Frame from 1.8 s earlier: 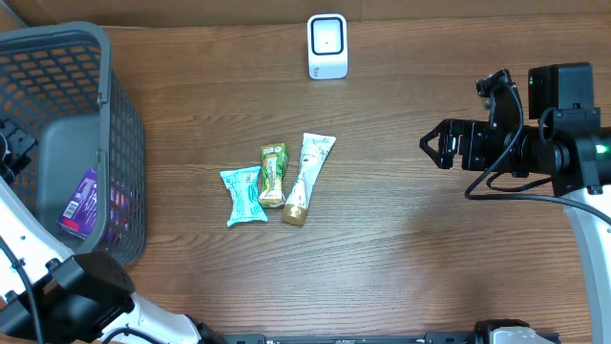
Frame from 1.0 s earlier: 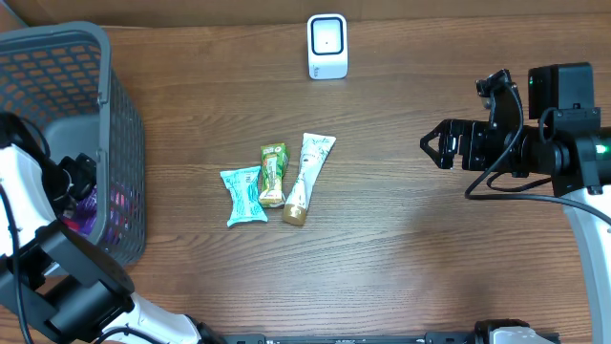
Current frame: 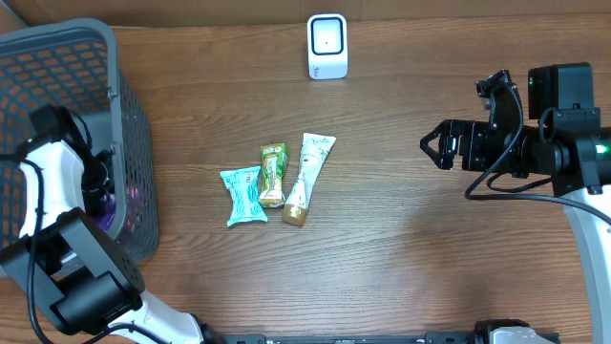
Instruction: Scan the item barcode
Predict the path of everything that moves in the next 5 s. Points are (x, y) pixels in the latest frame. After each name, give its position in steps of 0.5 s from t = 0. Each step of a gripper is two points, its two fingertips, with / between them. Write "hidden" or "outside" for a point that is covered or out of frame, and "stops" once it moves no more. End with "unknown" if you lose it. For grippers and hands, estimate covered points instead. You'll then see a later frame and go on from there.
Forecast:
purple packet: (104, 205) (104, 208) (89, 190) (114, 163) (205, 129) (300, 123) (367, 169) (373, 179) (378, 190) stops
robot's left gripper: (98, 210)/(133, 178) (106, 208)/(126, 190) (113, 199)/(113, 198) (28, 125)/(29, 125) (122, 72)/(123, 72) (324, 125)/(324, 125) (366, 170)/(380, 172) (322, 165)/(368, 170) (227, 154)/(280, 148) (168, 169)/(225, 155) (154, 203)/(206, 184)
robot's right gripper: (422, 145)/(467, 148) (422, 144)/(467, 147) (422, 144)/(467, 147) (422, 144)/(467, 147) (432, 142)/(475, 146) (517, 123)/(566, 147) (525, 123)/(574, 152) (524, 123)/(573, 152) (521, 122)/(570, 151) stops

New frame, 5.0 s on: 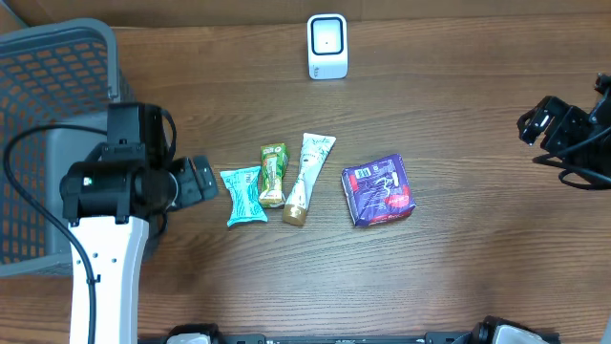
robot's left gripper: (154, 203)/(206, 184) (140, 216)/(195, 197) (132, 216)/(186, 197) (125, 221)/(182, 202) (129, 237)/(184, 219) (144, 256)/(201, 240) (145, 256)/(201, 239) (92, 222)/(155, 198) (143, 184)/(202, 187) (147, 203)/(203, 205) (155, 221)/(209, 224)
robot's right gripper: (519, 122)/(567, 152) (519, 123)/(567, 152) (518, 123)/(566, 152) (518, 124)/(565, 154) (517, 124)/(565, 153) (495, 127)/(544, 151) (471, 131)/(522, 148) (464, 132)/(512, 149) (464, 134)/(510, 149) (463, 134)/(511, 149) (462, 140)/(511, 155)

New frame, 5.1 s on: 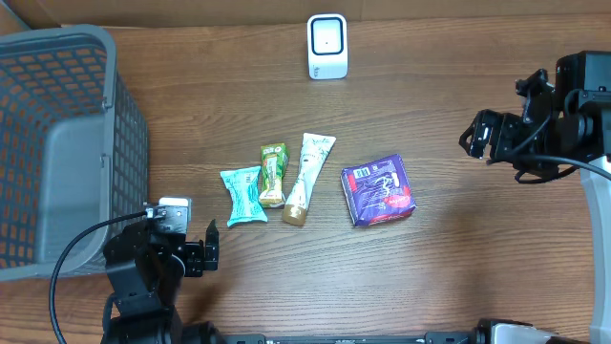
purple packet: (378, 190) (378, 190) (378, 190) (377, 191) (375, 191) (373, 183) (369, 140) (364, 89) (368, 43) (365, 22) (361, 7)
robot's right gripper: (460, 143)/(508, 157) (431, 146)/(475, 151) (409, 156)/(440, 159) (392, 178)/(422, 178) (389, 193)/(404, 195) (389, 189)/(390, 189) (397, 131)/(398, 131) (382, 116)/(383, 115) outside outside (369, 15)/(370, 15)

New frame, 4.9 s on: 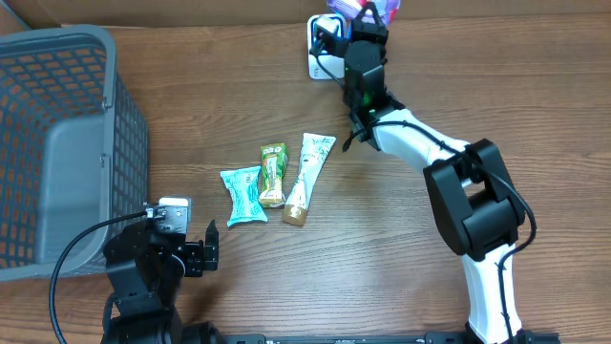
purple packet: (364, 6) (348, 13) (344, 10) (327, 22) (362, 62) (440, 102) (524, 140) (527, 155) (528, 161) stops
robot's right gripper: (371, 11)/(372, 11) (354, 20)/(354, 19) (353, 13)/(353, 13) (332, 32)/(332, 32) (387, 66)/(387, 65) (493, 101)/(493, 101) (536, 153)/(536, 154) (529, 155)/(547, 190) (445, 115)/(479, 138) (326, 151)/(360, 162) (305, 166)/(334, 175)

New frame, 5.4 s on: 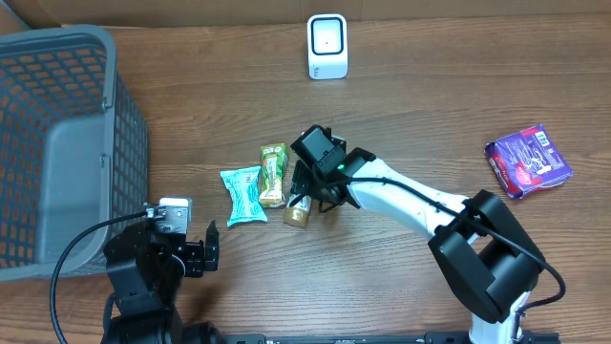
white tube with gold cap: (307, 180) (322, 167) (336, 154) (353, 151) (344, 171) (335, 192) (335, 192) (335, 192) (335, 192) (334, 198) (332, 204)
robot's right gripper: (298, 182)/(324, 189) (320, 195)/(325, 195) (329, 180)/(332, 181) (360, 149)/(360, 150) (351, 188)/(351, 188) (359, 188)/(373, 193) (327, 172)/(331, 172) (337, 178)/(337, 178) (337, 181)/(337, 181) (337, 191)/(337, 191) (337, 200)/(349, 201)

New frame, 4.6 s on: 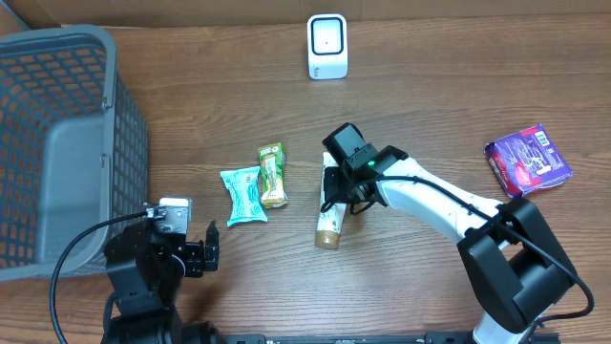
white tube with gold cap: (333, 200) (332, 204) (333, 204) (334, 204) (335, 204) (344, 200) (355, 194) (369, 195) (373, 194) (381, 193) (389, 192)
robot's right gripper: (336, 193)/(336, 193) (333, 195)/(348, 195) (310, 212)/(335, 206) (314, 217)/(329, 213) (318, 219)/(333, 214) (329, 208)/(343, 202) (347, 200)/(352, 197) (356, 206)/(356, 206) (353, 202)/(368, 189) (368, 204)/(385, 191) (390, 197)/(395, 193)

